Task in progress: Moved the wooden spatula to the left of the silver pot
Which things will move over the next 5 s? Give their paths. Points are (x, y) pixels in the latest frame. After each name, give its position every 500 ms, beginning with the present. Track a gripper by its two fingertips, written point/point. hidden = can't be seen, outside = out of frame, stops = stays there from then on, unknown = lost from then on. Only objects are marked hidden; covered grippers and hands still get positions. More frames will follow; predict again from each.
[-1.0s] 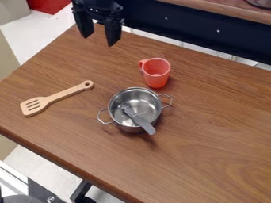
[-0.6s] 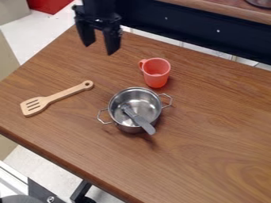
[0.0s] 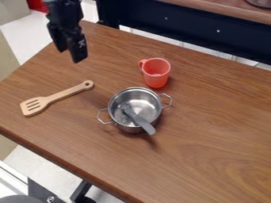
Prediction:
wooden slotted spatula: (54, 98) (54, 98) (54, 98) (54, 98) (54, 98) (54, 97) (55, 94) (59, 86) (63, 78) (77, 67) (75, 57)
black robot gripper: (62, 51)/(78, 62) (52, 62)/(64, 74) (57, 77)/(66, 89) (56, 87)/(63, 100) (57, 91)/(64, 104) (59, 93)/(62, 100) (59, 91)/(63, 95) (59, 82)/(67, 85) (59, 74)/(70, 75) (69, 66)/(81, 62) (65, 61)/(71, 56)

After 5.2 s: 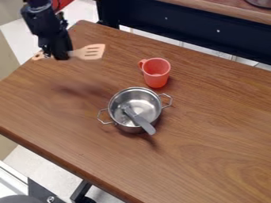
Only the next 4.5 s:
wooden slotted spatula: (72, 53) (67, 63) (72, 77) (77, 90) (82, 104) stops
black robot gripper: (62, 59)/(65, 54) (62, 70)/(60, 64) (68, 82)/(65, 76) (75, 94)/(71, 89) (81, 106)/(76, 101) (82, 106)/(66, 94) (75, 94)/(62, 76) (71, 75)/(80, 54) (77, 64)/(99, 48) (93, 58)/(121, 48)

